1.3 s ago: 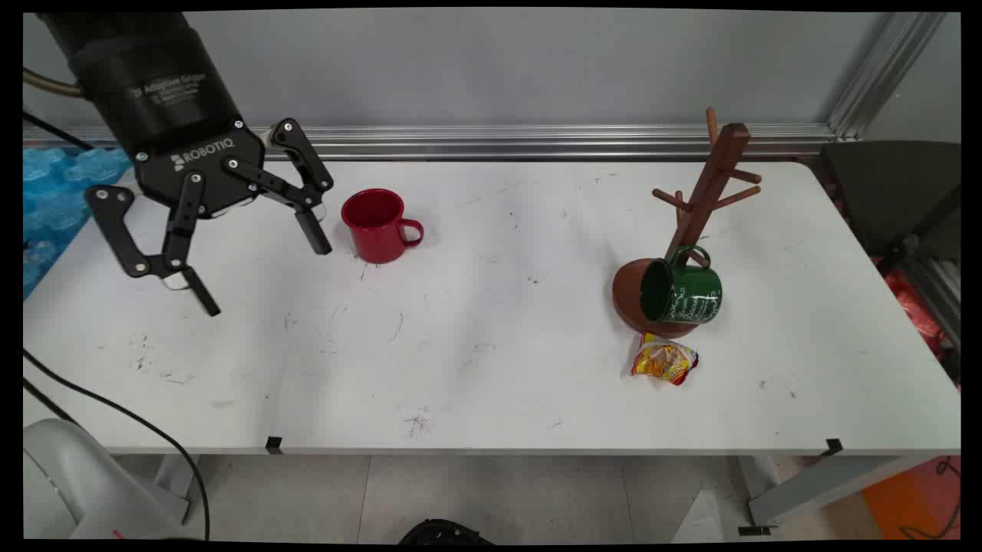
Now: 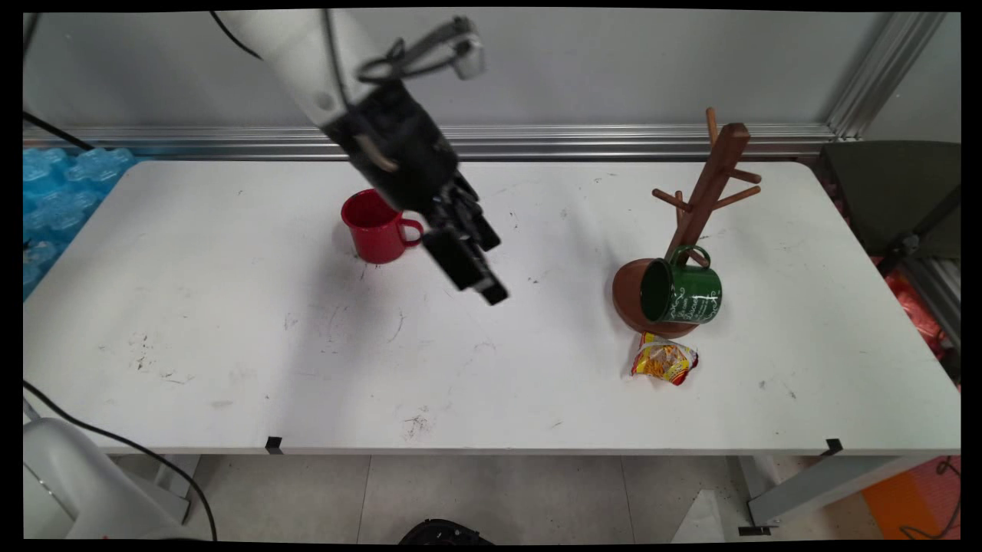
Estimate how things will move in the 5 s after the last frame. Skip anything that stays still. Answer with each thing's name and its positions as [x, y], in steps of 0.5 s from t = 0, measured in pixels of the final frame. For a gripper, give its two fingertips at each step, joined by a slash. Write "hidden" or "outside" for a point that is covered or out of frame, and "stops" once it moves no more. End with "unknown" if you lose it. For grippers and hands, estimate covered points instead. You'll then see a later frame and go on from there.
green mug: [683, 290] [683, 290] [683, 290] [683, 290] [683, 290] [683, 290] [683, 290] [682, 290] [681, 291] [692, 291] [700, 303]
black two-finger gripper: [500, 299]/[494, 245] [567, 305]/[559, 256] [634, 311]/[624, 266] [676, 309]/[663, 268] [699, 308]/[682, 269] [710, 315]/[692, 275] [708, 316]/[692, 281] [692, 307]/[689, 298] [694, 310]/[689, 301] [708, 311]/[702, 301] [717, 324]/[710, 314]

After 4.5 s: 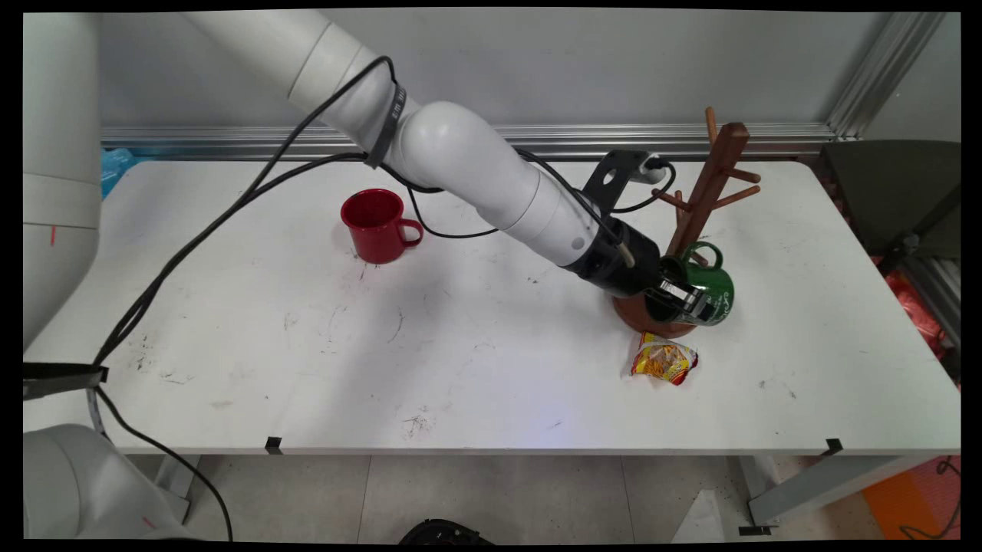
green mug: [692, 290] [699, 302] [703, 313] [676, 314] [617, 300] [542, 271] [471, 249] [420, 249] [388, 266] [368, 281] [363, 288]
black two-finger gripper: [707, 310]/[701, 301] [716, 323]/[709, 313] [722, 335]/[714, 324] [692, 339]/[687, 327] [629, 328]/[626, 315] [550, 300]/[550, 288] [474, 279]/[476, 267] [414, 280]/[418, 268] [382, 296]/[387, 284] [362, 310]/[366, 298] [358, 318]/[362, 305]

